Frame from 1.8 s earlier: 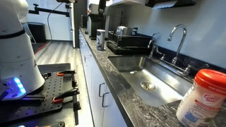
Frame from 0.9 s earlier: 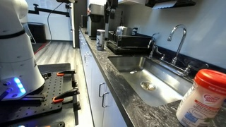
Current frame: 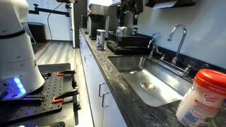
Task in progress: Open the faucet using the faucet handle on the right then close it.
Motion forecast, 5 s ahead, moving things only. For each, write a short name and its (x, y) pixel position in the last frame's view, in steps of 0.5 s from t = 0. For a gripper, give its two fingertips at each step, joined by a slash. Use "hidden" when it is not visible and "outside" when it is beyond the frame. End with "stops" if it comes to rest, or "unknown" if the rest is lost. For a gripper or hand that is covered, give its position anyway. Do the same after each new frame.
gripper: (135, 25)/(122, 27) (137, 25)/(124, 27) (158, 26)/(139, 29) (170, 30)/(149, 32) (170, 31)/(149, 33) (179, 32)/(157, 35) (192, 39)/(170, 42) (199, 42)/(176, 45) (198, 43)/(176, 47) (206, 52)/(185, 55) (211, 55)/(191, 59)

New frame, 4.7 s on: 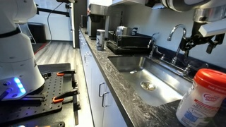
gripper: (208, 53)/(187, 56) (212, 57)/(193, 61) (210, 62)/(193, 65) (209, 64)/(192, 67) (207, 66)/(197, 68) (204, 66)/(202, 66) stops

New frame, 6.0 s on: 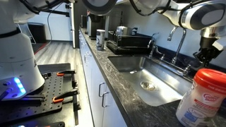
gripper: (206, 65)/(204, 66) (217, 59)/(215, 60) outside/(218, 56) outside/(214, 51) (224, 43)/(207, 48) (211, 43)/(196, 46) (198, 41)/(184, 44) (182, 42)/(171, 45) (167, 40)/(162, 44) (159, 34)/(157, 38) (146, 28)/(146, 31)

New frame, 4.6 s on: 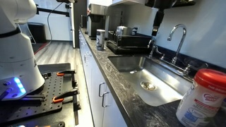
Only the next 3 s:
gripper: (156, 32)/(155, 36) (145, 27)/(145, 31) (150, 29)/(149, 33) (145, 31)/(146, 34) (139, 32)/(144, 35) (137, 32)/(144, 34) (133, 32)/(140, 35)

